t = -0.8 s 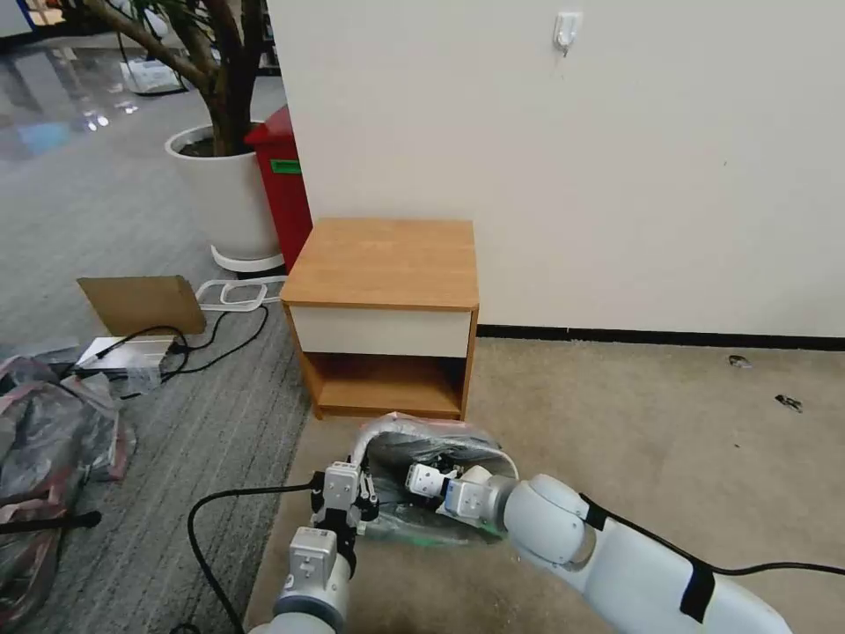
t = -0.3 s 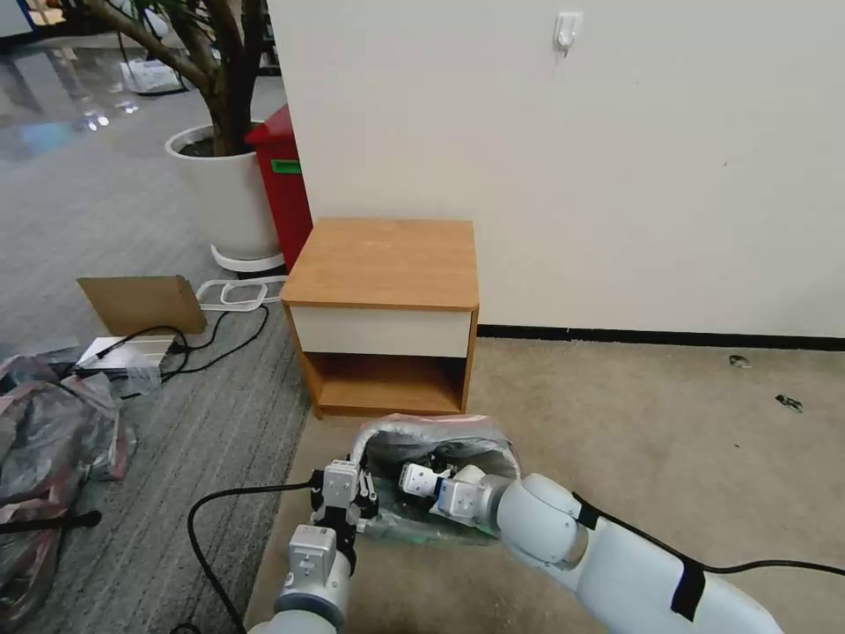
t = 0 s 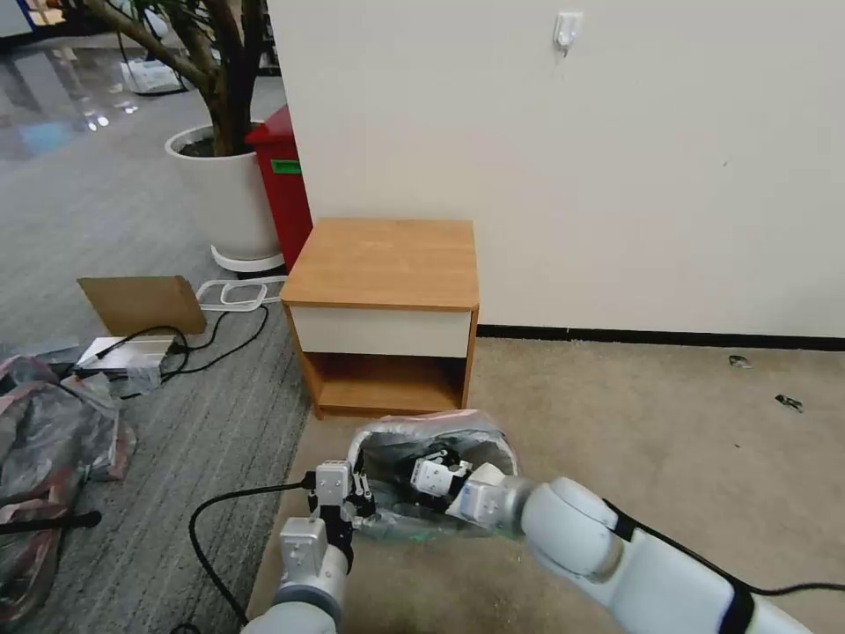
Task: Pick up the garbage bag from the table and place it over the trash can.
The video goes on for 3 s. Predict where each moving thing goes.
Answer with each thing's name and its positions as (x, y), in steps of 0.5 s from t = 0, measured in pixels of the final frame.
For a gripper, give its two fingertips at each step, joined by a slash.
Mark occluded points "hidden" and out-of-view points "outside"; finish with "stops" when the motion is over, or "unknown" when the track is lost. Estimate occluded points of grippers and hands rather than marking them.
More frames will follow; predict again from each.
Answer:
translucent garbage bag: (429, 475) (422, 489) (442, 531) (439, 528) (441, 519) (440, 513) (437, 512)
white trash can: (430, 481) (422, 494) (438, 535) (436, 533) (438, 526) stops
robot's left gripper: (359, 455)/(362, 455) (350, 480)/(353, 480) (368, 505)/(370, 505) (366, 505)/(369, 505) (345, 501)/(378, 500) (317, 459)/(373, 464) (256, 441)/(319, 442)
robot's right gripper: (399, 464)/(399, 465) (418, 427)/(418, 427) (481, 388)/(458, 405) (513, 396)/(462, 427) (514, 402)/(461, 434) (530, 405)/(473, 429) (598, 446)/(535, 447)

